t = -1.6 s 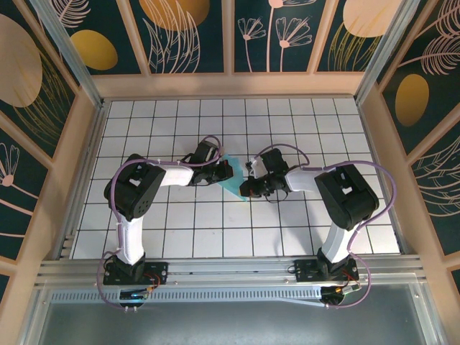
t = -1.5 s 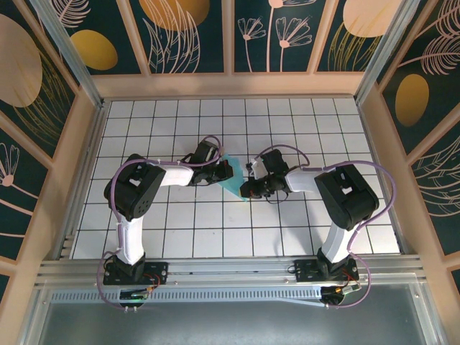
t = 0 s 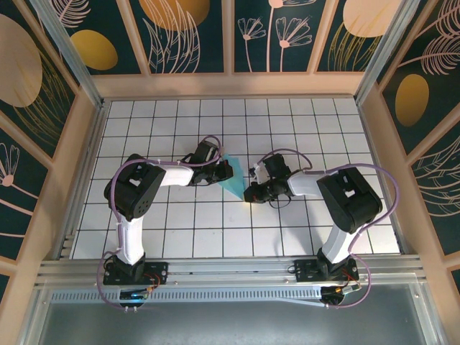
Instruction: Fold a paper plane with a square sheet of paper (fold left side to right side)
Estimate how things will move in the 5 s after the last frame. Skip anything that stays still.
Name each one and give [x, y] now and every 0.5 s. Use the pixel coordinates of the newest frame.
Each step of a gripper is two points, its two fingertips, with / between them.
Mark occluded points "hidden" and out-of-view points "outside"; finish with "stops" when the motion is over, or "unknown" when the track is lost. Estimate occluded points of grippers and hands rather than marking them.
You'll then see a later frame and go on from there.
robot's left gripper: [231, 174]/[231, 174] [231, 173]/[231, 173] [231, 173]/[231, 173] [231, 173]/[231, 173] [229, 165]/[229, 165] [233, 175]/[233, 175] [236, 176]/[236, 176] [235, 176]/[235, 176] [233, 175]/[233, 175] [222, 163]/[222, 162] [219, 157]/[220, 156]
robot's right gripper: [244, 200]/[244, 200] [246, 196]/[246, 196] [240, 186]/[240, 187] [241, 188]/[241, 188] [241, 188]/[241, 188] stops

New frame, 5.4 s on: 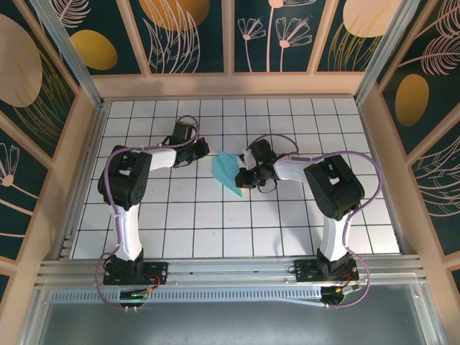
robot's left gripper: [207, 150]/[207, 150] [230, 163]/[230, 163] [227, 167]/[227, 167] stops

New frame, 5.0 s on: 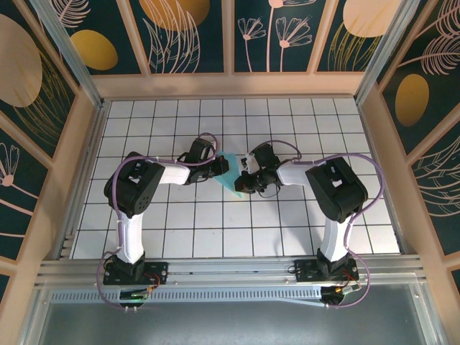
robot's right gripper: [235, 190]/[235, 190] [236, 193]/[236, 193] [242, 200]/[242, 200] [231, 180]/[231, 180] [231, 183]/[232, 183] [235, 189]/[235, 189] [242, 200]/[242, 200] [246, 176]/[246, 176] [237, 176]/[237, 176] [228, 176]/[228, 176] [228, 179]/[228, 179]

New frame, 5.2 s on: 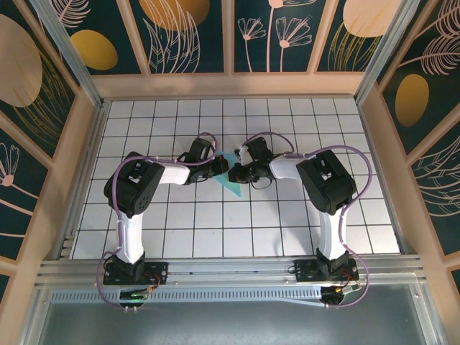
light blue folded paper: [226, 171] [226, 171] [226, 171] [226, 171] [227, 169] [226, 160] [225, 149] [224, 141] [224, 140] stops
robot's left gripper: [226, 166]/[226, 166] [226, 166]/[226, 166] [224, 155]/[229, 154] [201, 159]/[212, 157] [192, 159]/[206, 155] [193, 141]/[203, 142] [215, 140]/[220, 143] [222, 140]/[226, 143] [224, 140]/[226, 141] stops
robot's right gripper: [229, 180]/[229, 180] [235, 196]/[235, 196] [242, 177]/[247, 177] [236, 169]/[241, 170] [235, 168]/[235, 168] [244, 140]/[244, 140] [241, 141]/[241, 141] [237, 142]/[237, 142] [237, 143]/[237, 143] [237, 142]/[237, 142] [248, 146]/[253, 141]

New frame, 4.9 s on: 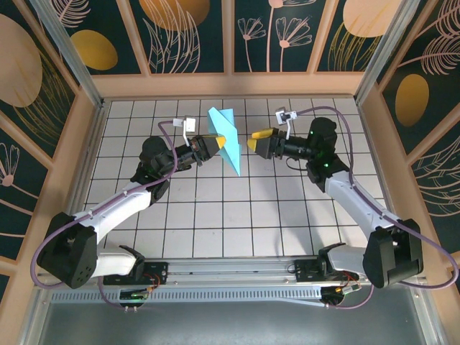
light blue folded paper: [226, 137] [226, 137] [227, 135] [227, 134] [233, 142] [244, 159] [247, 165] [247, 165] [247, 165] [245, 166] [243, 168]
robot's left gripper: [224, 138]/[224, 138] [225, 138]/[225, 138] [225, 139]/[226, 139] [220, 138]/[225, 139] [167, 143]/[182, 139] [129, 161]/[145, 151] [135, 163]/[153, 153] [155, 161]/[174, 153] [199, 160]/[214, 154] [223, 160]/[234, 154] [234, 158]/[239, 155]
robot's right gripper: [248, 142]/[252, 137] [237, 158]/[240, 153] [234, 149]/[235, 146] [235, 146]/[235, 146] [235, 140]/[235, 140] [248, 163]/[248, 163] [241, 174]/[247, 171] [241, 156]/[259, 153] [268, 151]/[288, 156] [280, 151]/[298, 160] [288, 151]/[305, 160]

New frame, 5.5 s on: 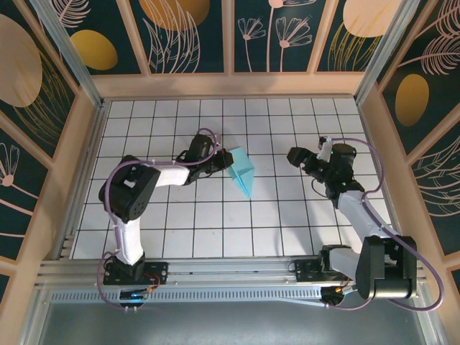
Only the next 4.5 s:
light blue folded paper: [241, 170] [237, 174] [238, 179] stops
robot's left gripper: [233, 159]/[233, 159] [230, 164]/[230, 164] [230, 169]/[230, 169] [230, 170]/[230, 170] [226, 173]/[230, 174] [206, 162]/[216, 165] [231, 185]/[242, 192] [238, 187]/[251, 198] [233, 187]/[245, 198] [233, 188]/[241, 196]
robot's right gripper: [289, 152]/[302, 159] [264, 163]/[273, 162] [243, 177]/[248, 174] [241, 169]/[245, 166] [244, 169]/[245, 169] [247, 166]/[247, 166] [251, 165]/[251, 165] stops

